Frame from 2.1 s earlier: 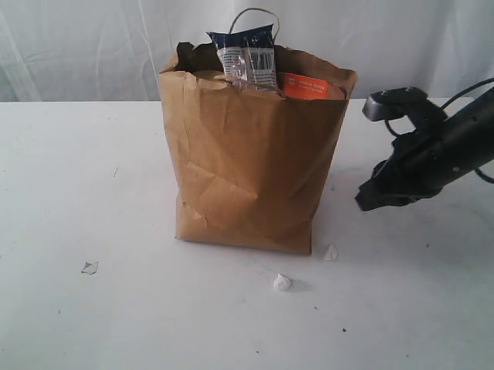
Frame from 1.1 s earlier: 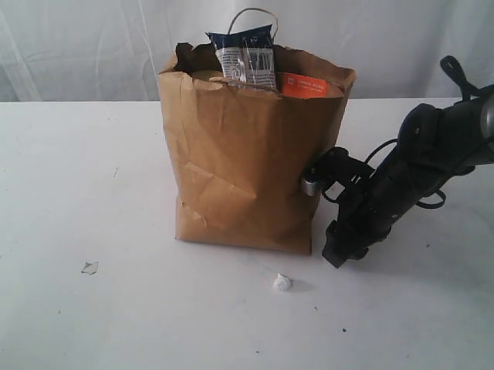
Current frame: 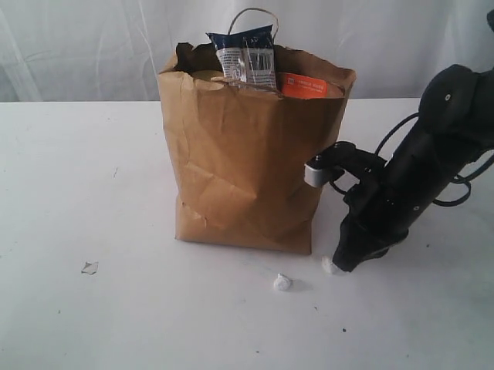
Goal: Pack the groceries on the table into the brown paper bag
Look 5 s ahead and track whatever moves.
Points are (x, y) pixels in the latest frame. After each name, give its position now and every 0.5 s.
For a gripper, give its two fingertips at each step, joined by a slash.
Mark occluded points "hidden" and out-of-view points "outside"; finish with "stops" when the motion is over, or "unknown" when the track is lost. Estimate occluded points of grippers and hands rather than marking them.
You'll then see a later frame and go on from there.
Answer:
small white wrapped candy: (330, 265) (332, 267) hidden hidden (330, 274) (330, 274) hidden (258, 204) (200, 36) (255, 52) hidden
robot's right gripper: (341, 266)/(341, 266) (315, 264)/(330, 248) (325, 264)/(331, 257) (331, 270)/(331, 270) (344, 273)/(344, 273) (323, 276)/(340, 263) (330, 296)/(333, 294) (252, 233)/(254, 233) outside (246, 25)/(265, 23) outside

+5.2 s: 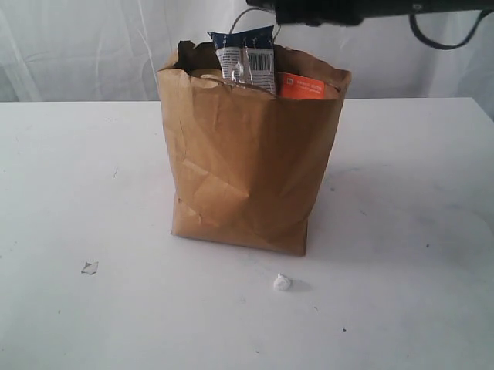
small white wrapped candy: (282, 283) hidden hidden hidden hidden (272, 295) (272, 294) hidden (249, 327) (156, 221) hidden
robot's right gripper: (256, 1)/outside (453, 102)/(453, 102) (323, 266)/(323, 266) (273, 298)/(289, 277) (280, 292)/(288, 282) (279, 287)/(279, 287) (269, 294)/(287, 274) (259, 299)/(277, 280) (264, 313)/(264, 313) (187, 268)/(187, 268) outside

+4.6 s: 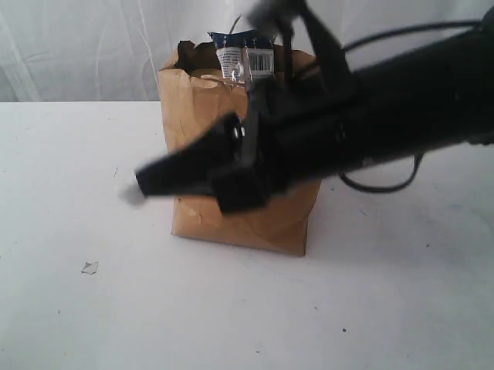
robot's right gripper: (151, 193)/(152, 192) (265, 11)/(266, 11) outside outside outside outside outside (465, 173)/(465, 173) outside stops

